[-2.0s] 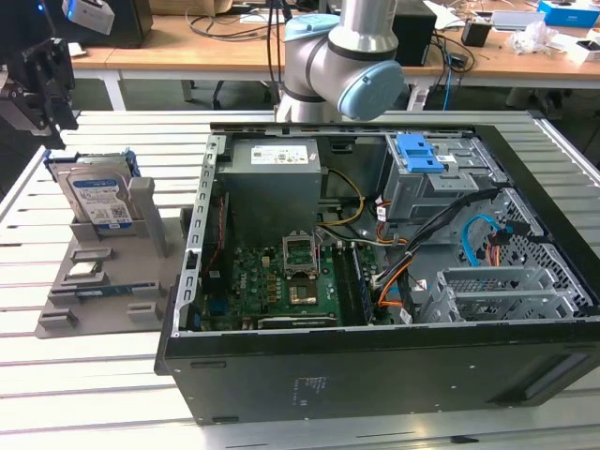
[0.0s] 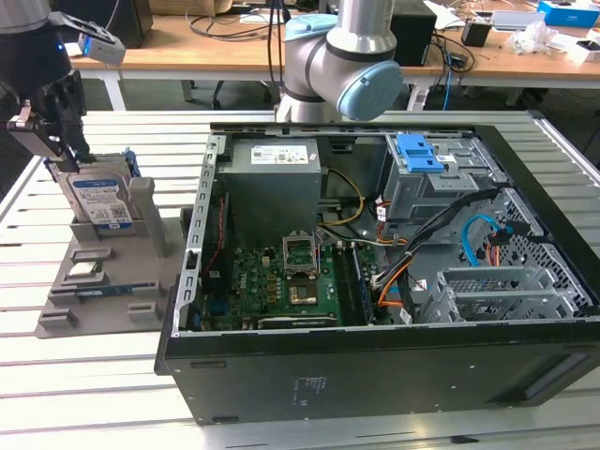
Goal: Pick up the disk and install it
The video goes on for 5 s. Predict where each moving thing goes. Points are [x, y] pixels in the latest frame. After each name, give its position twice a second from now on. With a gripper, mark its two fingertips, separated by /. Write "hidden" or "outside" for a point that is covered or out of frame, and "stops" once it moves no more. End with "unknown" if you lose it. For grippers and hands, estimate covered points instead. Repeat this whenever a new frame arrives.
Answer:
gripper: [82, 154]/[72, 172] [84, 161]/[75, 179] [86, 164]/[77, 182] [88, 168]/[79, 186] [91, 175]/[82, 193] [91, 176]/[84, 194] [92, 176]/[86, 194] stops

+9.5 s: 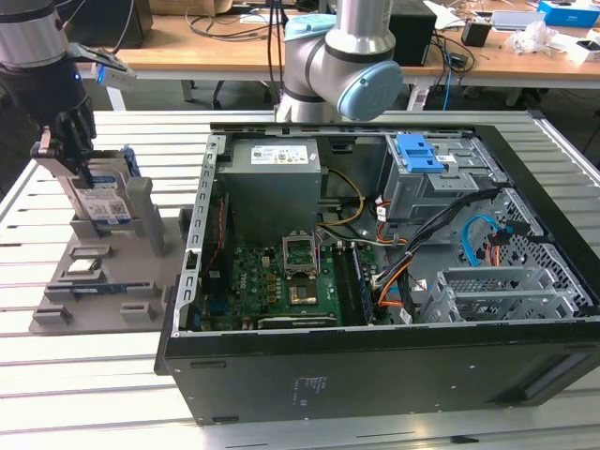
hard disk in blue caddy: [97, 189] [96, 185] [95, 180] [93, 175] [91, 170] [89, 165] [87, 159] [84, 150] [81, 141] [78, 131] [74, 121]
gripper: [92, 176]/[87, 189] [90, 171]/[84, 184] [87, 165]/[82, 178] [85, 160]/[79, 173] [83, 156]/[77, 168] [80, 149]/[74, 161] [77, 141]/[70, 154] [72, 131]/[66, 144] [69, 124]/[62, 136] [64, 114]/[57, 126] [60, 104]/[52, 116]

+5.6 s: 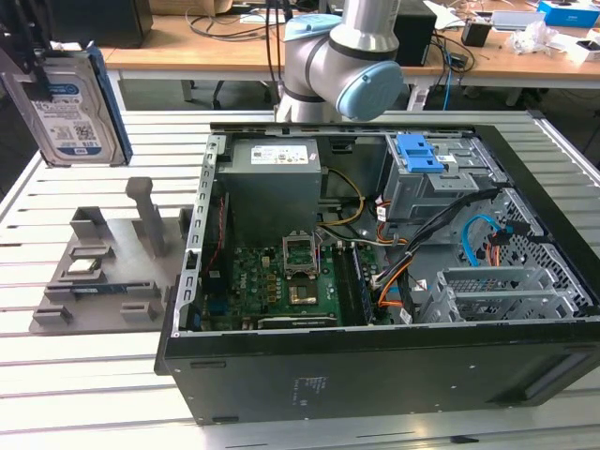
hard disk in blue caddy: [69, 109] [65, 98] [60, 86] [55, 74] [49, 60] [44, 46] [39, 32] [34, 19] [29, 9] [25, 3] [23, 0]
gripper: [53, 88]/[45, 100] [48, 78]/[40, 90] [42, 64]/[33, 75] [37, 53]/[28, 64] [31, 39]/[21, 50] [24, 24]/[14, 35] [18, 9]/[6, 19] outside outside outside outside

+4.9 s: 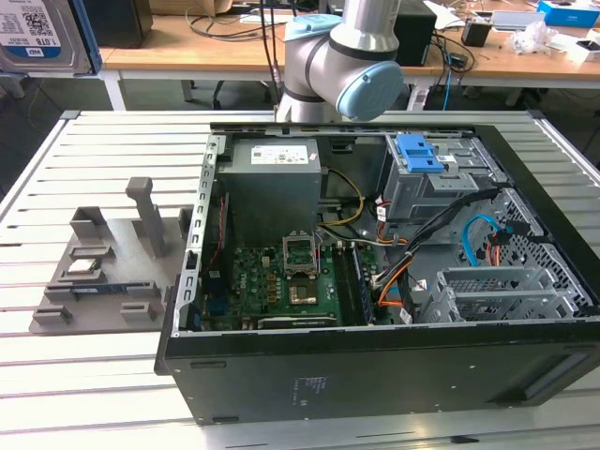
hard disk in blue caddy: [22, 0] [23, 0] [35, 0] [50, 0] [65, 0] [76, 0] [89, 0] [100, 0] [111, 1] [123, 1] [136, 2]

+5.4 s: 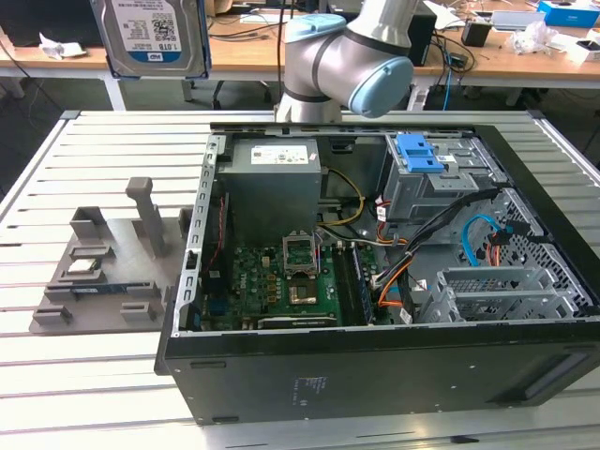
hard disk in blue caddy: [145, 2] [156, 2] [166, 3] [177, 4] [188, 5] [199, 6] [210, 8] [225, 9] [236, 10] [246, 11] [256, 12]

